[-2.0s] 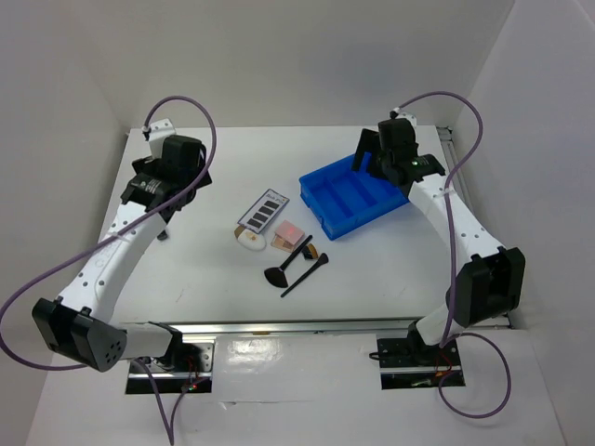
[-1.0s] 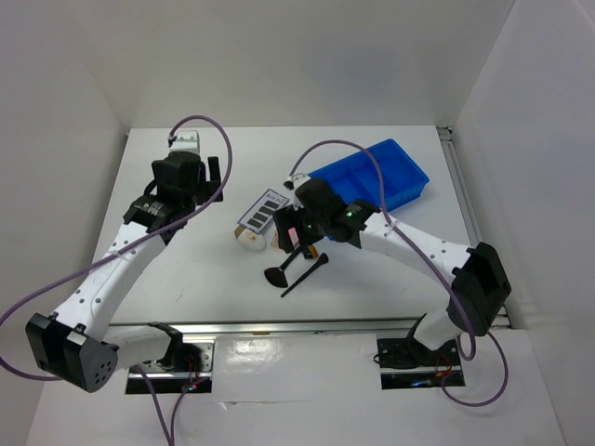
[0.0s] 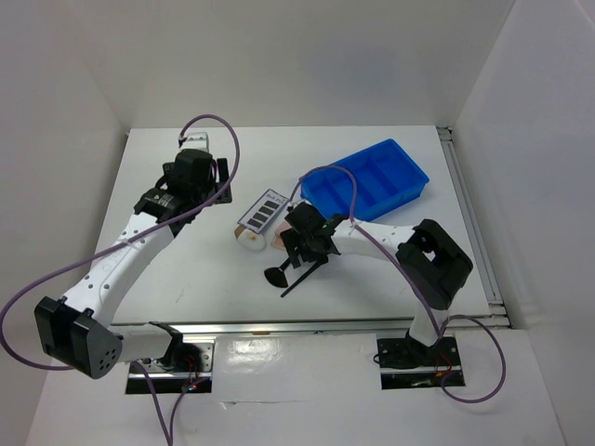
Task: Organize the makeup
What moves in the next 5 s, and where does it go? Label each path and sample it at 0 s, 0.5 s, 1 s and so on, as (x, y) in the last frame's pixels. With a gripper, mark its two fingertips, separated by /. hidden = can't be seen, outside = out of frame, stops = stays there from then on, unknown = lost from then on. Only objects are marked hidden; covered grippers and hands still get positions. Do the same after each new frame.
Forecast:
robot's left gripper: (189, 191)/(223, 189) (189, 193)/(223, 191) (187, 194)/(221, 191) (183, 184)/(218, 181) (178, 178)/(214, 175) (180, 181)/(215, 179) (180, 182)/(216, 180) (161, 182)/(198, 173) (157, 182)/(194, 173) stops
robot's right gripper: (297, 261)/(320, 252) (298, 259)/(317, 251) (300, 253)/(311, 248) (301, 205)/(314, 202) (373, 148)/(384, 150) (383, 156)/(408, 165) (341, 156)/(358, 158) (278, 232)/(304, 218) (282, 235)/(304, 221) (281, 238)/(299, 226) (275, 227)/(288, 218)

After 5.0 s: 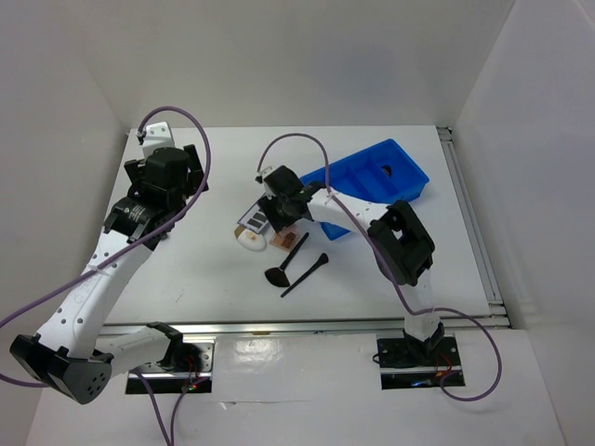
pink square compact: (287, 225) (324, 186) (366, 172) (368, 183) hidden (368, 183) stops
brown eyeshadow palette: (284, 239) (284, 239) (284, 239) (284, 239) (284, 239) (284, 239) (284, 239) (284, 239) (291, 202) (349, 169) (374, 177)
robot's left gripper: (156, 183)/(193, 173) (156, 183)/(193, 174) (155, 183)/(192, 173) (153, 180)/(191, 170) (154, 180)/(191, 170) (143, 179)/(181, 167) (143, 178)/(182, 167) (144, 178)/(182, 167) (145, 178)/(184, 167) (148, 178)/(187, 168) (153, 178)/(191, 168)
robot's right gripper: (275, 227)/(288, 218) (323, 173)/(339, 169) (362, 167)/(378, 165) (363, 173)/(389, 169) (299, 182)/(326, 170) (280, 241)/(299, 220) (275, 247)/(292, 226) (275, 245)/(288, 229) (279, 207)/(295, 192) (347, 155)/(369, 153) (364, 176)/(386, 176)

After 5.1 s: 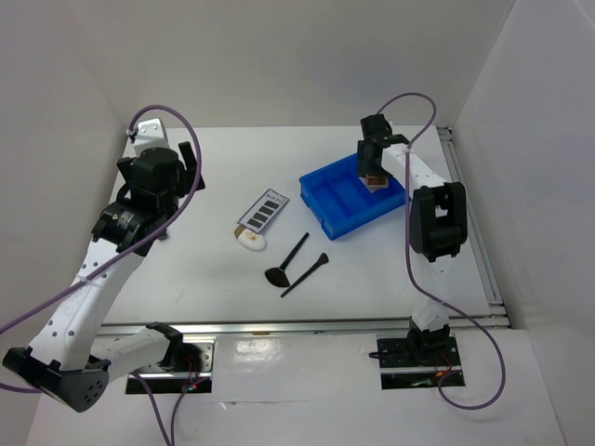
black fan brush: (286, 262) (286, 262) (286, 262) (286, 262) (285, 260) (280, 248) (275, 230) hidden hidden hidden (395, 169)
robot's left gripper: (154, 178)/(191, 169) (153, 177)/(191, 168) (153, 176)/(191, 166) (149, 176)/(188, 165) (149, 176)/(187, 165) (151, 176)/(190, 166) (158, 175)/(195, 166) (161, 173)/(198, 165) (171, 175)/(207, 168) stops
robot's right gripper: (367, 176)/(388, 176) (363, 176)/(390, 176) (326, 178)/(337, 176) (288, 249)/(309, 246) (276, 257)/(296, 255) (279, 251)/(281, 251) (294, 187)/(296, 186) (396, 134)/(399, 134) (406, 140)/(409, 140) (395, 156)/(411, 155) (391, 139)/(393, 139)

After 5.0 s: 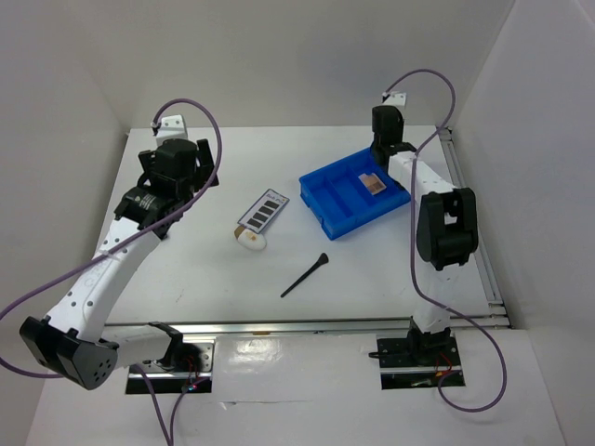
slim black makeup brush: (306, 274) (306, 274) (306, 274) (306, 274) (306, 274) (306, 274) (306, 274) (301, 272) (285, 258) (330, 184) (385, 127)
robot's right gripper: (391, 139)/(393, 139) (385, 119)/(386, 119) (383, 130)/(384, 130) (383, 136)/(383, 137) (386, 135)/(386, 135) (361, 148)/(374, 150) (307, 265)/(331, 268) (288, 285)/(310, 286) (286, 279)/(287, 279) (332, 175)/(333, 175) (398, 147)/(399, 147)

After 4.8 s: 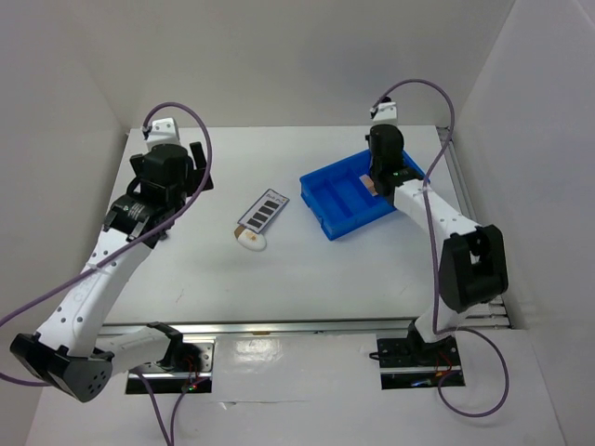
slim black makeup brush: (385, 127) hidden hidden hidden hidden hidden (395, 165) stops
card of black hair pins: (263, 211) (263, 211) (263, 211) (263, 211) (263, 211) (263, 211) (263, 211) (263, 211) (263, 211) (260, 207) (256, 199)
robot's left gripper: (164, 178)/(201, 170) (171, 172)/(207, 166) (173, 168)/(210, 162) (173, 168)/(210, 162) (175, 168)/(211, 162) (172, 168)/(209, 161) (169, 193)/(203, 185) stops
robot's right gripper: (388, 147)/(389, 147) (402, 151)/(403, 151) (402, 163)/(403, 163) (404, 175)/(406, 175) (391, 145)/(408, 143) (324, 152)/(340, 150) (256, 228)/(281, 223) (260, 232)/(281, 243) (252, 225)/(268, 237) (247, 216)/(259, 225) (250, 209)/(250, 209)

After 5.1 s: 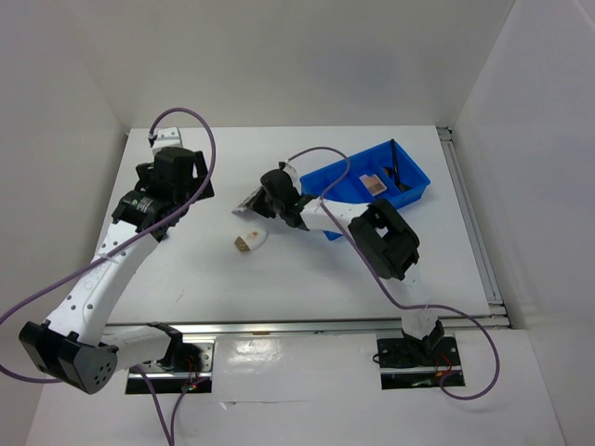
card of black hair pins: (255, 197) (270, 159) (301, 133) (337, 175) (347, 203) hidden hidden hidden (366, 157) (372, 164) (365, 164)
robot's right gripper: (248, 205)/(248, 205) (253, 179)/(253, 179) (304, 136)/(304, 136) (348, 158)/(348, 158) (337, 173)/(354, 169) (307, 209)/(329, 198) (321, 205)/(336, 198) (333, 195)/(333, 195) (379, 160)/(379, 160) (378, 162)/(378, 162) (367, 159)/(367, 159)

